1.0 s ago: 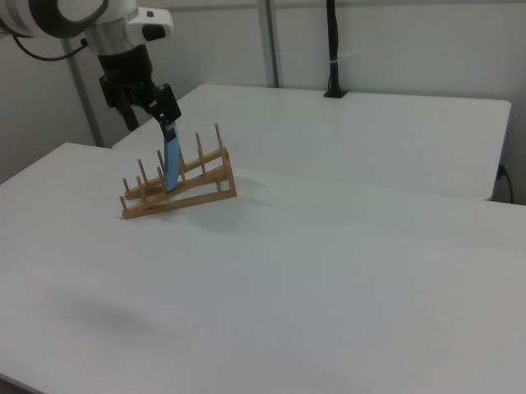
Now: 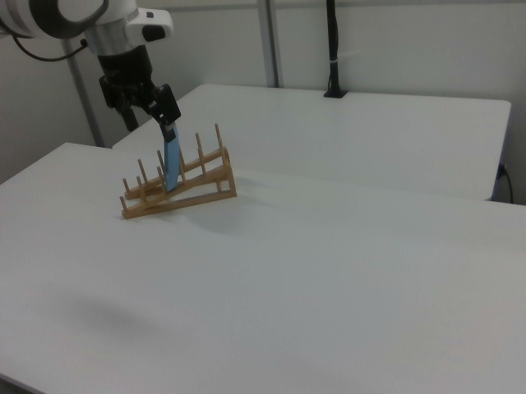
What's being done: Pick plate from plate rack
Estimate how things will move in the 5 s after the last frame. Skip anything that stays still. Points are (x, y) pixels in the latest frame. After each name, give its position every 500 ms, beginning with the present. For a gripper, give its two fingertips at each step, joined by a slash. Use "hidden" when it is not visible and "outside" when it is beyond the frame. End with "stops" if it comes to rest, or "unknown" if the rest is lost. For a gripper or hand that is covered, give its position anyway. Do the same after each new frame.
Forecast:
blue plate: (172, 154) (172, 154) (172, 154) (172, 154) (172, 153) (171, 153) (171, 152) (169, 144) (167, 135) (166, 141) (165, 195)
gripper: (168, 139)/(134, 129) (169, 139)/(134, 130) (184, 138)/(143, 137) (186, 122)/(153, 126) (176, 115)/(148, 114) (180, 134)/(157, 132) (173, 134)/(168, 134) (174, 129)/(172, 129) (178, 102)/(176, 101) (169, 134)/(167, 134) (183, 186)/(180, 185)

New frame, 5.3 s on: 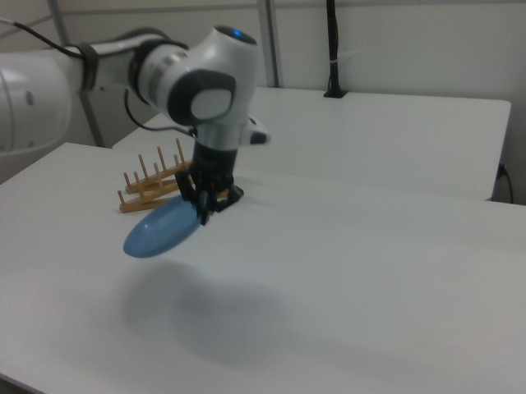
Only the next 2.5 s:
blue plate: (164, 227) (192, 261) (205, 277) stops
gripper: (203, 223)/(200, 222) (228, 267)/(225, 266) (244, 284)/(239, 282) (267, 265)/(234, 251) (212, 185)/(182, 166) (168, 156)/(141, 137)

